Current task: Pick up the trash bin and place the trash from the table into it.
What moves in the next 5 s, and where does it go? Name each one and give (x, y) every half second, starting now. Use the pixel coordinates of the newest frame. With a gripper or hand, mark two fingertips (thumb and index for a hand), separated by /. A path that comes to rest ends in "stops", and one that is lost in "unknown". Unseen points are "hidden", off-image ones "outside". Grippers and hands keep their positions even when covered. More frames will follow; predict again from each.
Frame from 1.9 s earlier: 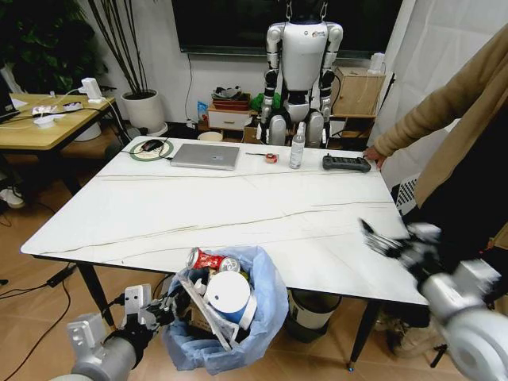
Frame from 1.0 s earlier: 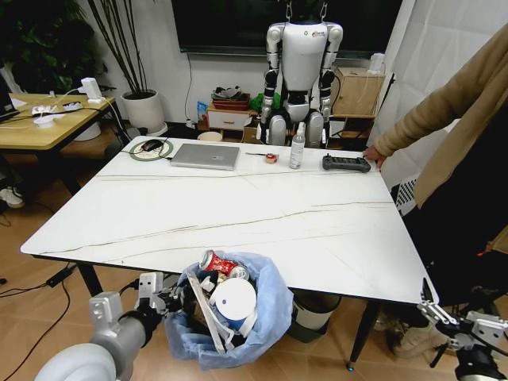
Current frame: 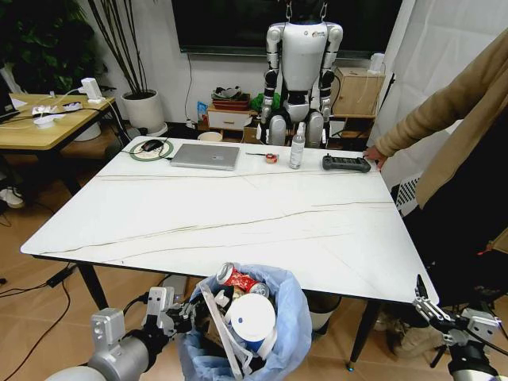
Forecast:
trash bin with blue liner: (245, 327) (241, 321) (238, 318) (239, 320) (240, 321) (239, 319) (239, 317) (240, 321) (241, 325) (242, 328) (244, 332)
robot's left gripper: (202, 296)/(202, 296) (198, 291)/(198, 291) (195, 289)/(195, 289) (195, 292)/(195, 292) (197, 294)/(197, 294) (196, 292)/(196, 292) (196, 287)/(196, 287) (196, 283)/(196, 283) (200, 294)/(201, 294) (200, 299)/(200, 299) (203, 302)/(203, 302)
robot's right gripper: (468, 290)/(422, 280) (468, 290)/(422, 280) (468, 290)/(422, 280) (468, 290)/(422, 280) (468, 290)/(422, 280) (468, 290)/(423, 279) (492, 290)/(444, 276) (494, 345)/(443, 333) stops

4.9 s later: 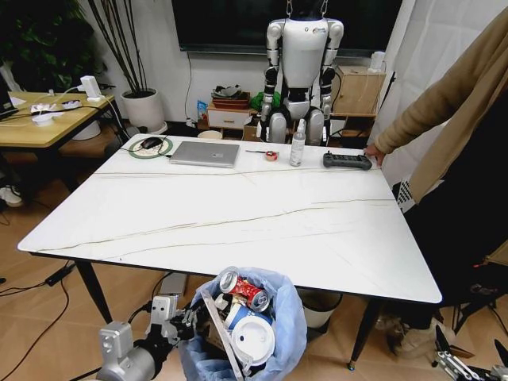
trash bin with blue liner: (243, 331) (249, 337) (249, 338) (241, 334) (235, 330) (234, 329) (231, 329) (228, 327) (224, 324) (221, 322) (220, 330)
human hand: (379, 165)/(364, 155) (380, 162)/(366, 151) (382, 158)/(367, 146) (385, 153)/(369, 142) (387, 148)/(371, 137) (389, 143)/(372, 132) (391, 138)/(375, 127) (394, 133)/(377, 122) (396, 128)/(379, 117) (398, 123)/(380, 112) (401, 118)/(382, 107)
robot's left gripper: (201, 301)/(202, 301) (208, 308)/(208, 308) (209, 310)/(209, 310) (200, 307)/(201, 307) (196, 304)/(196, 304) (195, 305)/(195, 305) (193, 306)/(193, 306) (191, 303)/(192, 303) (190, 300)/(190, 300) (185, 302)/(185, 302) (186, 311)/(186, 311)

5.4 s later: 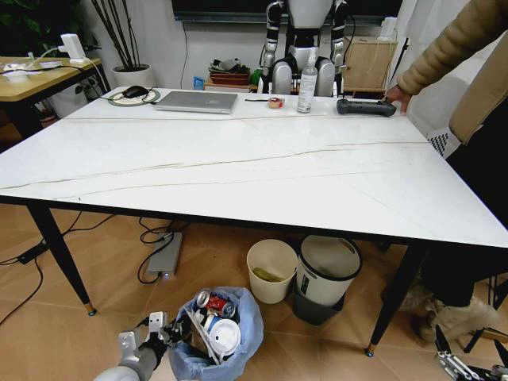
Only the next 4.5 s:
trash bin with blue liner: (216, 336) (213, 336) (210, 336) (208, 334) (206, 330) stops
human hand: (402, 113)/(385, 102) (405, 109)/(386, 99) (407, 105)/(388, 95) stops
robot's left gripper: (184, 316)/(184, 316) (181, 320)/(181, 320) (180, 320)/(180, 320) (176, 318)/(176, 318) (174, 316)/(174, 316) (174, 319)/(174, 319) (172, 319)/(175, 318) (163, 327)/(181, 324) (147, 329)/(174, 327) (147, 286)/(179, 290)

